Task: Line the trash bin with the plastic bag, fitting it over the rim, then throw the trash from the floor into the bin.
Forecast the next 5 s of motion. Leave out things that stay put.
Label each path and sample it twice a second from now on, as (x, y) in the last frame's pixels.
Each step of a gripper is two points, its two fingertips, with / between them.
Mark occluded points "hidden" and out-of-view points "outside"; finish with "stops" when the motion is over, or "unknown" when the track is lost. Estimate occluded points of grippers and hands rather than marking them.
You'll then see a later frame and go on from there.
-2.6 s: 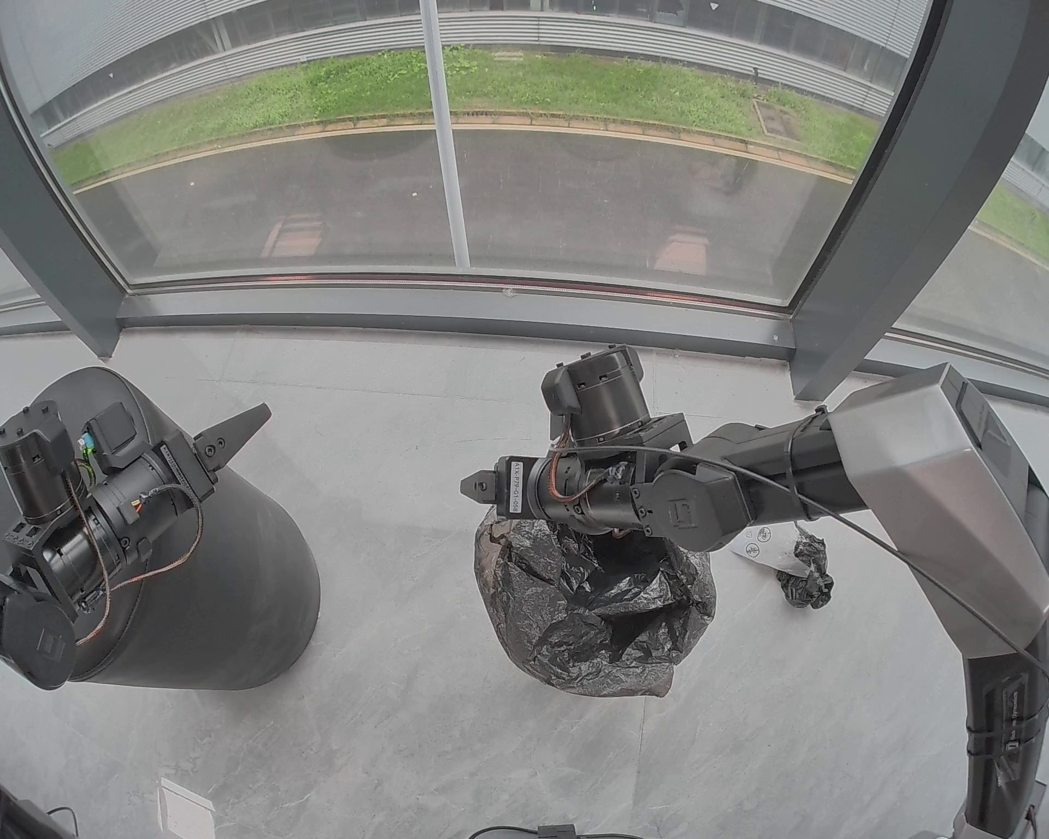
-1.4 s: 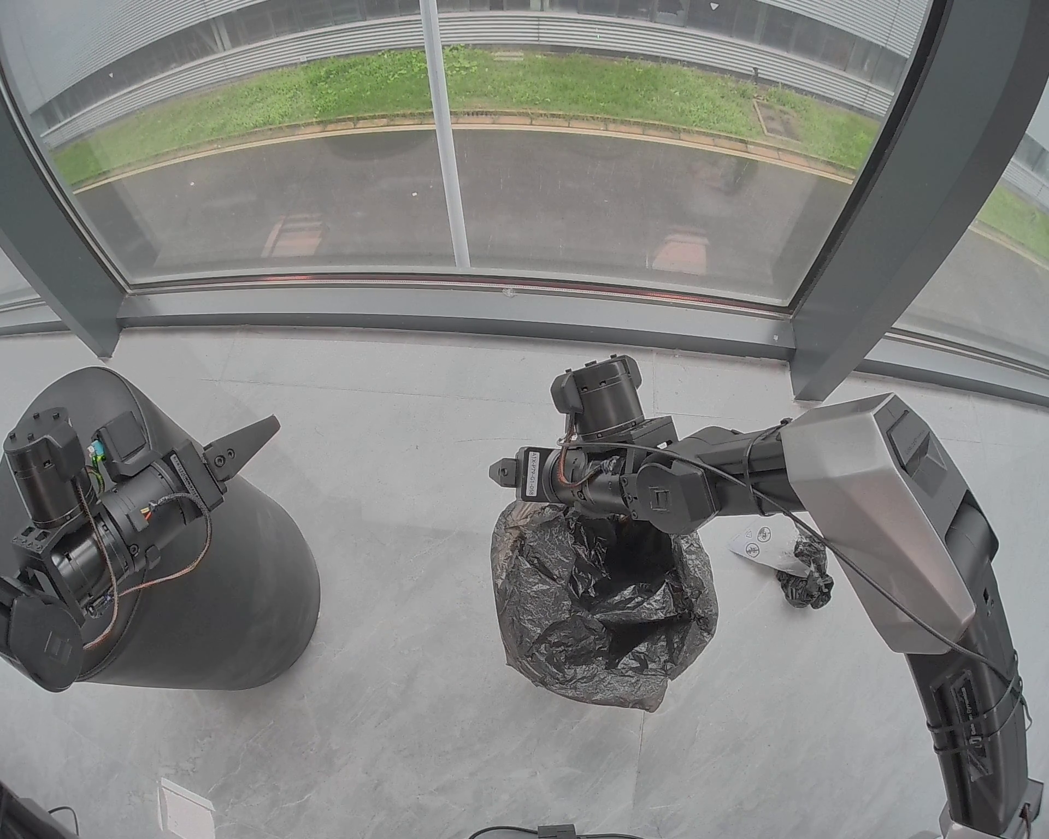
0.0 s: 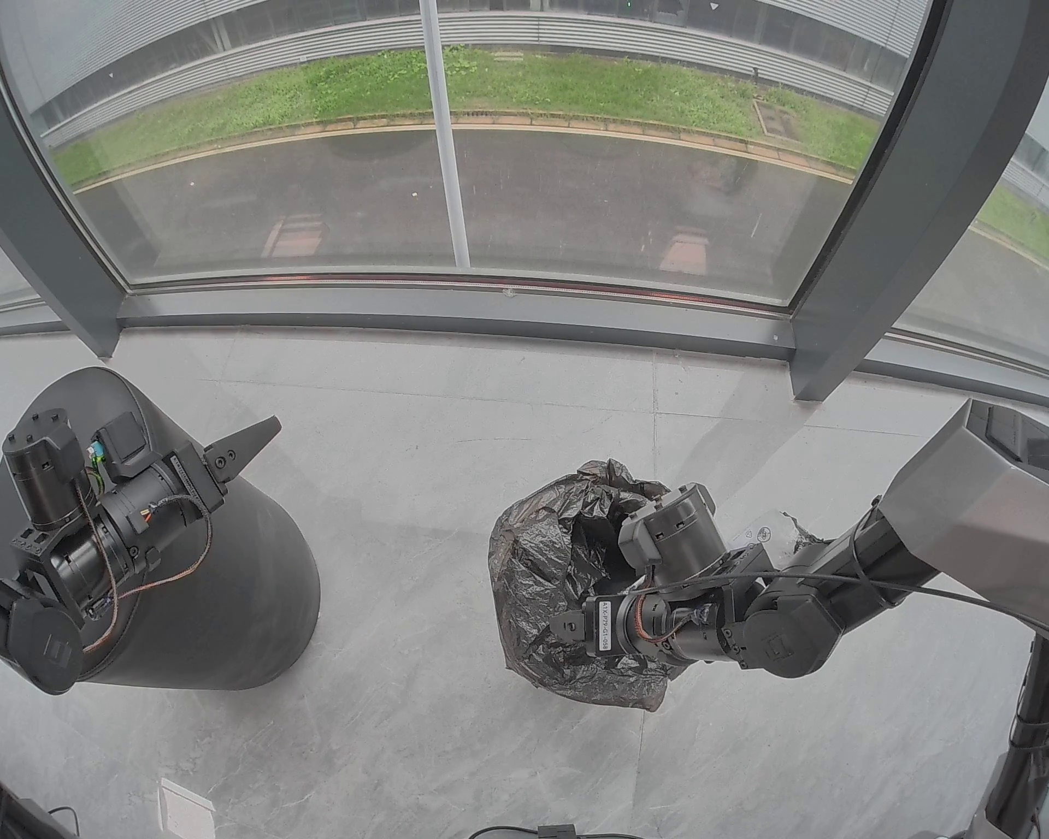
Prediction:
robot's right gripper: (557, 623)/(641, 618) (549, 591)/(630, 591) (532, 573)/(609, 574) (545, 567)/(620, 571) (543, 554)/(615, 559) (549, 546)/(622, 551) (563, 563)/(644, 547) (545, 637)/(630, 616) (547, 658)/(629, 640) (543, 629)/(620, 618) (555, 619)/(631, 610)

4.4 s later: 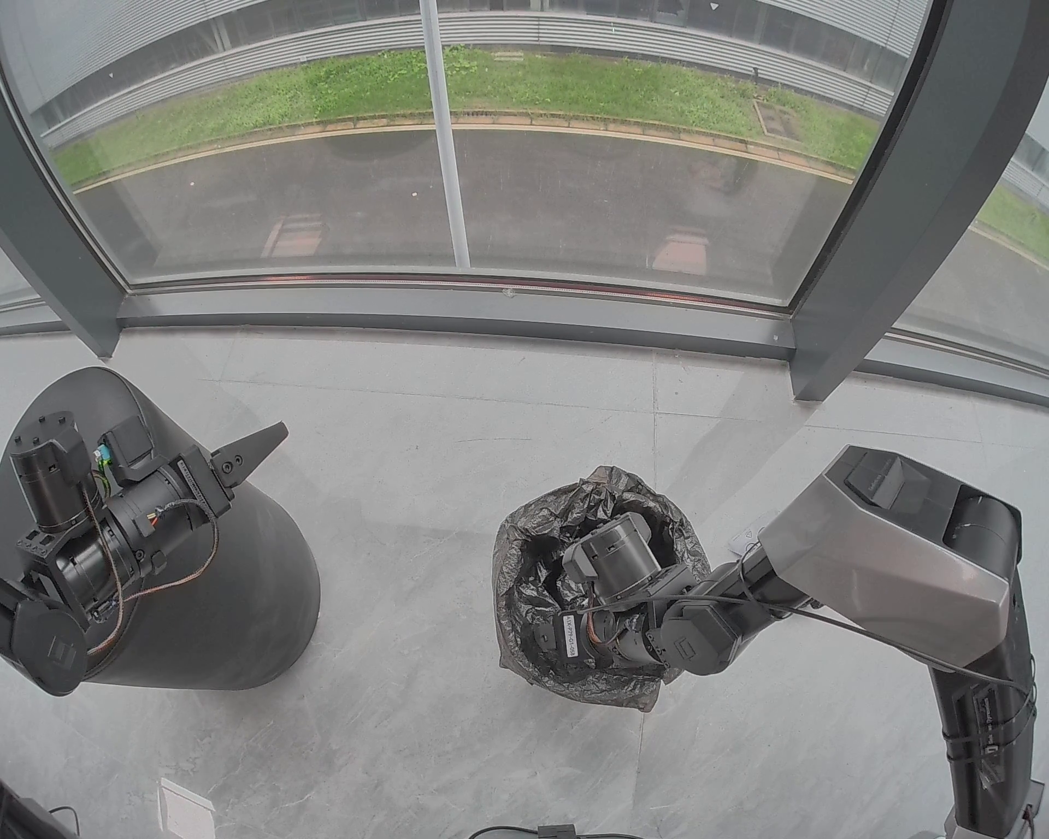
robot's left gripper: (237, 466)/(288, 439) (238, 468)/(289, 440) (237, 466)/(287, 438) (236, 465)/(287, 438) (238, 467)/(288, 440) (238, 467)/(288, 439) (250, 472)/(303, 448) (252, 486)/(317, 472) (262, 502)/(328, 491) (269, 510)/(335, 499) (275, 516)/(342, 506)
robot's right gripper: (542, 634)/(620, 622) (555, 621)/(630, 613) (562, 608)/(644, 601) (595, 595)/(679, 592) (618, 578)/(697, 580) (605, 558)/(688, 562) (718, 539)/(794, 542) (784, 547)/(844, 518) (765, 531)/(815, 498) (764, 547)/(811, 517) (774, 552)/(821, 525)

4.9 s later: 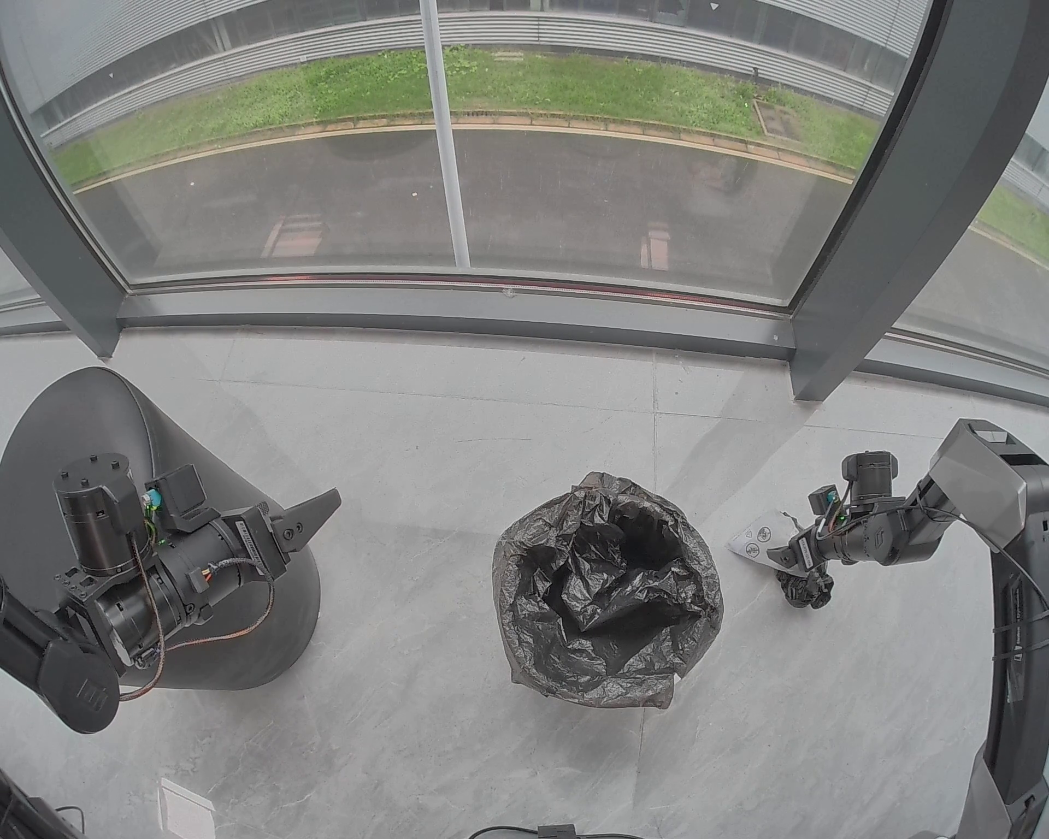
crumpled white and black plastic trash: (787, 560) (787, 560) (783, 561) (781, 563) (782, 564) (782, 564) (782, 563) (783, 547) (788, 505) (767, 443) (710, 442)
robot's left gripper: (274, 516)/(340, 506) (278, 521)/(345, 511) (279, 522)/(346, 512) (279, 521)/(346, 512) (281, 523)/(348, 514) (285, 522)/(352, 513) (287, 526)/(354, 517) (287, 525)/(353, 516) (278, 512)/(345, 503) (258, 483)/(322, 477) (222, 455)/(282, 449)
robot's right gripper: (773, 554)/(820, 526) (777, 553)/(823, 527) (800, 544)/(802, 543) (800, 546)/(803, 545) (777, 541)/(823, 518) (773, 557)/(818, 534) (793, 544)/(799, 541) (797, 534)/(799, 533) (808, 486)/(810, 485) (795, 405)/(798, 403) (738, 383)/(742, 382)

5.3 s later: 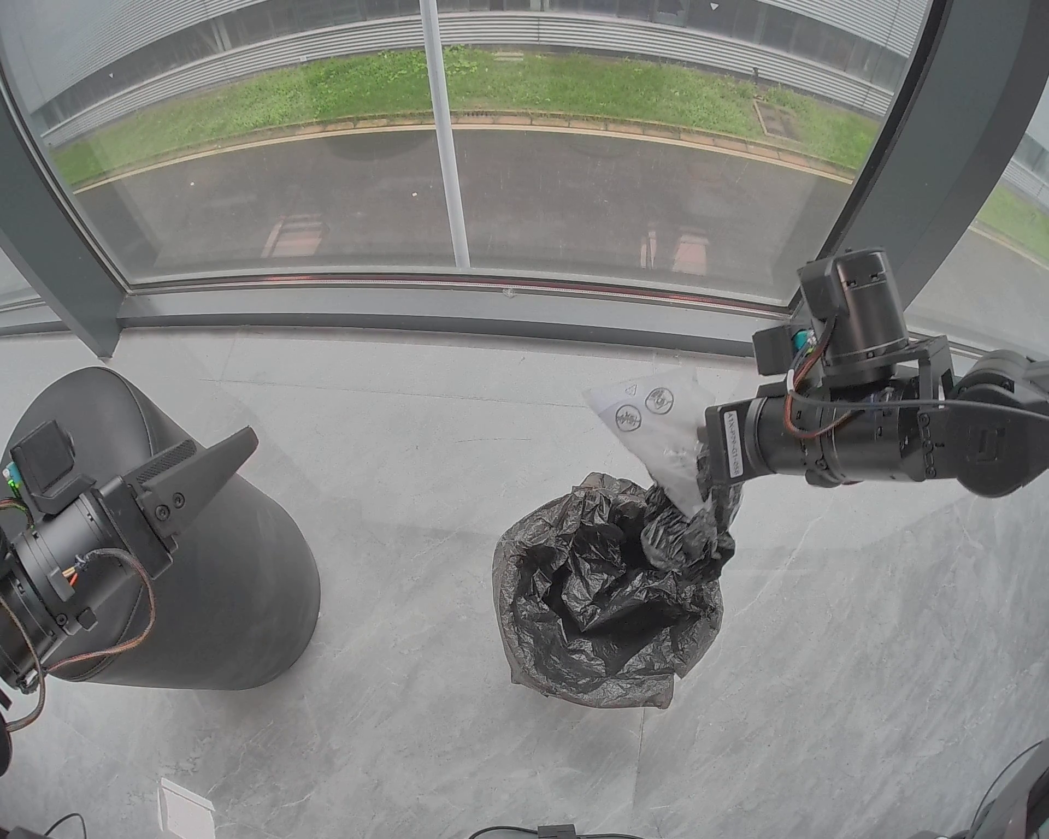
crumpled white and black plastic trash: (669, 469) (610, 557) (610, 590) (608, 605) (606, 606) (606, 604) stops
robot's left gripper: (201, 454)/(258, 446) (187, 441)/(241, 430) (188, 443)/(242, 434) (190, 446)/(244, 437) (191, 448)/(246, 439) (192, 451)/(247, 444) (195, 455)/(251, 449) (198, 459)/(254, 453) (203, 466)/(261, 461) stops
robot's right gripper: (702, 435)/(706, 434) (645, 528)/(649, 527) (639, 578)/(643, 577) (634, 580)/(638, 578) (593, 593)/(673, 569) (575, 590)/(658, 562) (552, 620)/(630, 591) (543, 617)/(616, 585) (556, 612)/(625, 584) (553, 616)/(621, 588) (557, 621)/(624, 594)

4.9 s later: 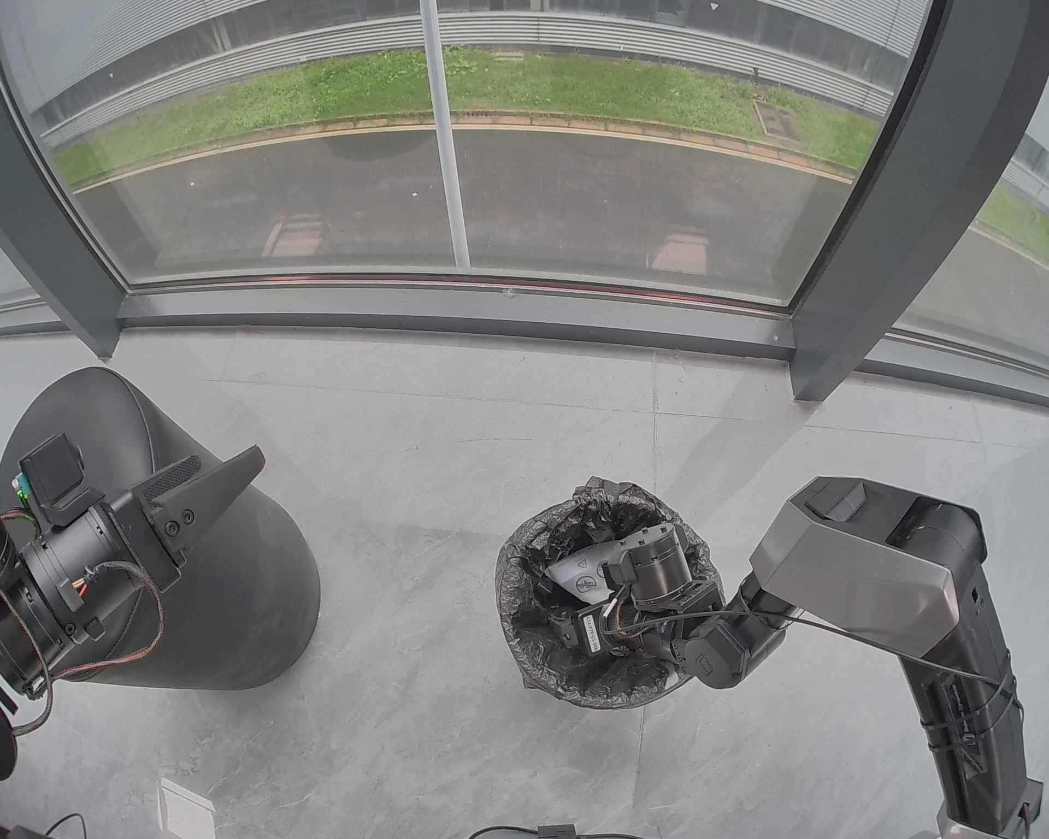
robot's left gripper: (207, 470)/(265, 465) (207, 472)/(266, 468) (211, 468)/(272, 460) (209, 480)/(275, 474) (112, 450)/(190, 430) (1, 486)/(66, 482) outside/(21, 645) outside/(57, 703) (38, 705)/(113, 742) (48, 715)/(123, 752) (52, 716)/(128, 755)
robot's right gripper: (556, 620)/(623, 593) (556, 615)/(625, 586) (589, 574)/(666, 544) (740, 523)/(818, 505) (933, 473)/(1004, 474) outside outside (1001, 691)/outside (987, 708)/(1044, 663) stops

